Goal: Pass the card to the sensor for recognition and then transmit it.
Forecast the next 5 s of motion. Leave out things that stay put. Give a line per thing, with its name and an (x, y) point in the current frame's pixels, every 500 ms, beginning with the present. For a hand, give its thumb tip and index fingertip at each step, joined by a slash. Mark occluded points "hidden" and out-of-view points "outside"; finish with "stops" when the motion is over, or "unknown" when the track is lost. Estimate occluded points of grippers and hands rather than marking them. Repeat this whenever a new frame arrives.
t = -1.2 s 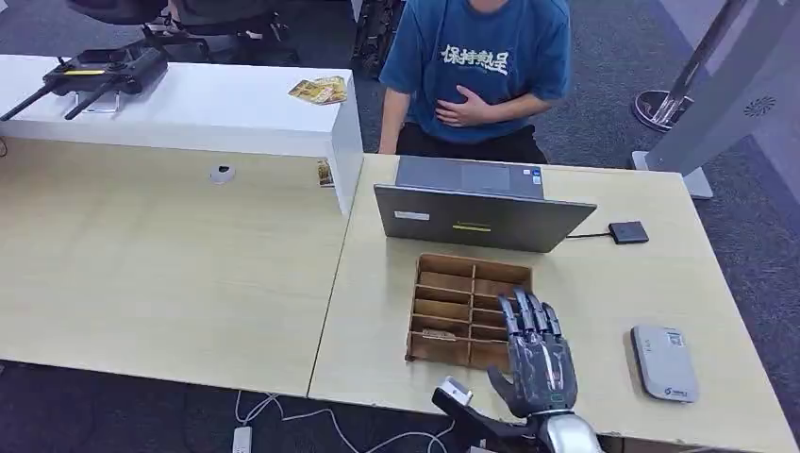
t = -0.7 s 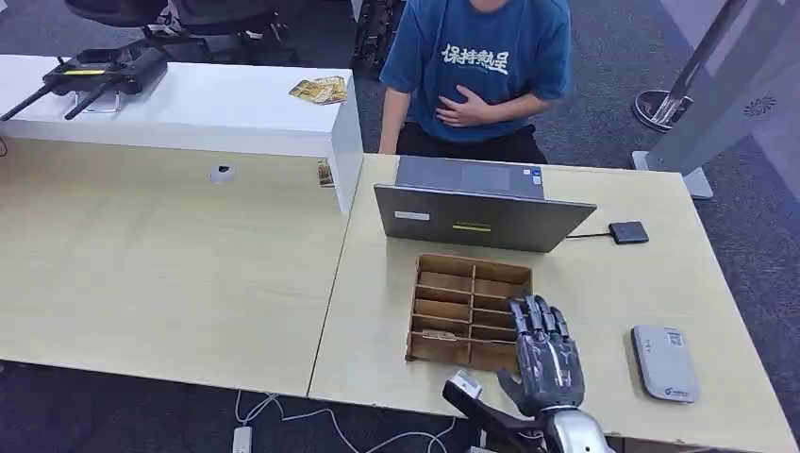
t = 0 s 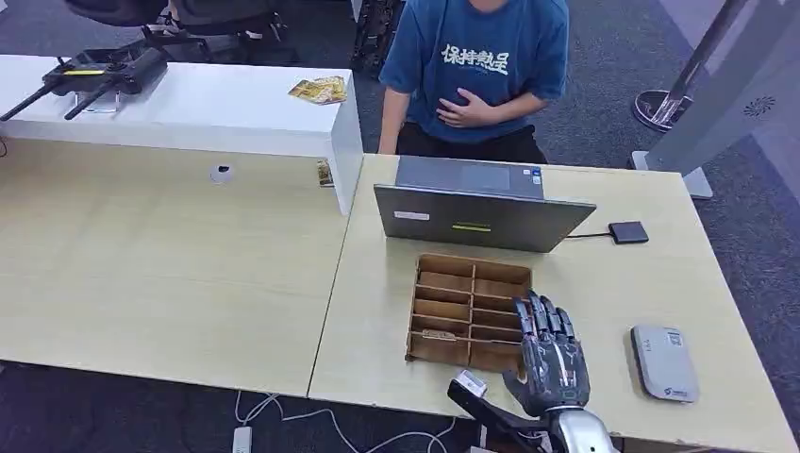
yellow printed card: (498, 343) (498, 343) (498, 343) (498, 343) (500, 344) (503, 346) (506, 350) (508, 344) (512, 336) (544, 317) (578, 276)
robot hand: (508, 373)/(519, 302) (511, 372)/(521, 298) (511, 372)/(522, 298) (509, 375)/(520, 304) (510, 367)/(515, 320) (511, 359)/(510, 335) (511, 358)/(508, 344) (508, 352)/(508, 338) (510, 348)/(511, 334) (543, 334)/(546, 321) (578, 293)/(582, 283)
human hand: (459, 89)/(440, 100) (460, 84)/(444, 93) (459, 83)/(438, 96) (461, 79)/(444, 89) (459, 83)/(442, 98) (456, 87)/(440, 107) (456, 87)/(439, 106) (455, 88)/(440, 104) (451, 91)/(438, 105) (449, 91)/(438, 102) (469, 97)/(459, 106)

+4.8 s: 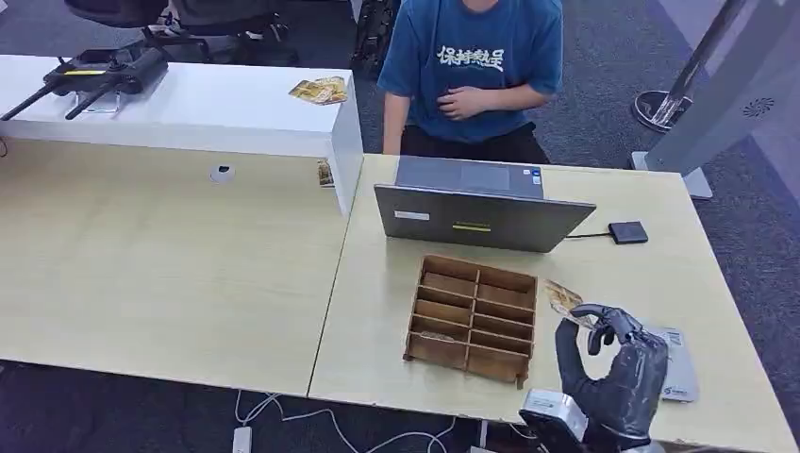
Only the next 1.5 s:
yellow printed card: (568, 304) (594, 234) (574, 180) (554, 126)
robot hand: (568, 323)/(572, 312) (594, 248)/(598, 239) (574, 190)/(577, 181) (554, 133)/(556, 123)
human hand: (449, 90)/(438, 99) (499, 108)/(490, 118) (519, 116)/(526, 123) (540, 124)/(562, 129)

